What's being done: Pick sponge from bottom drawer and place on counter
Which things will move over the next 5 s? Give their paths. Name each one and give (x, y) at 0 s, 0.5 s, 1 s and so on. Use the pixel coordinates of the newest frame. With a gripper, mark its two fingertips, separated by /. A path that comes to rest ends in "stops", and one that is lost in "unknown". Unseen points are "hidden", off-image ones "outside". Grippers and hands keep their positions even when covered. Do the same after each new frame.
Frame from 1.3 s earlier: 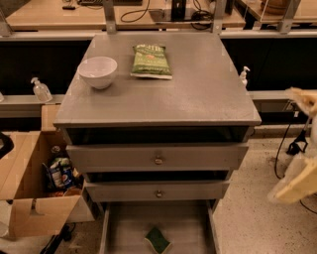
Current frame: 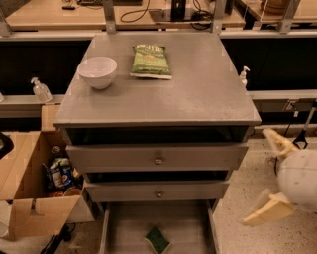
robot gripper with yellow fingers: (264, 130)/(241, 222) (239, 156)/(214, 232) (218, 185)/(189, 247) (211, 197)/(184, 252) (206, 204)/(182, 252) (199, 208)/(177, 252) (190, 212)/(171, 252) (189, 215)/(171, 252) (185, 214)/(165, 252) (179, 211)/(157, 252) (175, 210)/(153, 250)

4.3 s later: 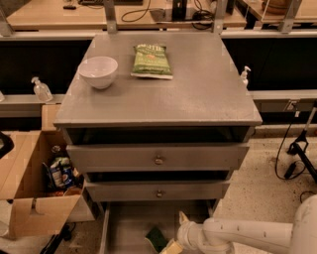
green and yellow sponge: (158, 241) (158, 241) (158, 241) (158, 241) (158, 241) (158, 241) (158, 241) (158, 241) (157, 241) (157, 241) (164, 238)
robot gripper with yellow fingers: (180, 212)/(159, 252) (176, 210)/(154, 250) (172, 210)/(150, 248) (169, 213)/(147, 251) (165, 216)/(145, 252) (162, 219)/(142, 252) (159, 222)/(140, 252) (157, 224)/(143, 247) (154, 227)/(144, 242) (154, 227)/(144, 242) (161, 223)/(152, 239)

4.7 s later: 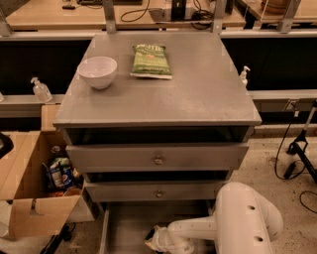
green and yellow sponge: (157, 241) (168, 236) (178, 232) (191, 226) (207, 217) (208, 210) (208, 203) (203, 188) (201, 166) (200, 150) (200, 145)
robot gripper with yellow fingers: (155, 227)/(145, 242) (164, 222)/(155, 237) (173, 216)/(165, 233) (185, 209)/(177, 227) (200, 199)/(193, 217) (200, 192)/(192, 211) (200, 185)/(192, 204) (193, 170)/(187, 191) (189, 147)/(184, 171) (186, 130)/(182, 156) (186, 126)/(181, 151)

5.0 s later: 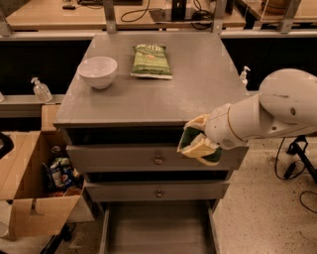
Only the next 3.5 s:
green and yellow sponge: (200, 145) (201, 120) (202, 94) (203, 77) (204, 79) (206, 81) stops
robot gripper with yellow fingers: (186, 126)/(181, 151) (186, 100)/(181, 126) (186, 75)/(182, 101) (187, 58)/(183, 85) (190, 61)/(185, 85) (193, 64)/(188, 86) stops

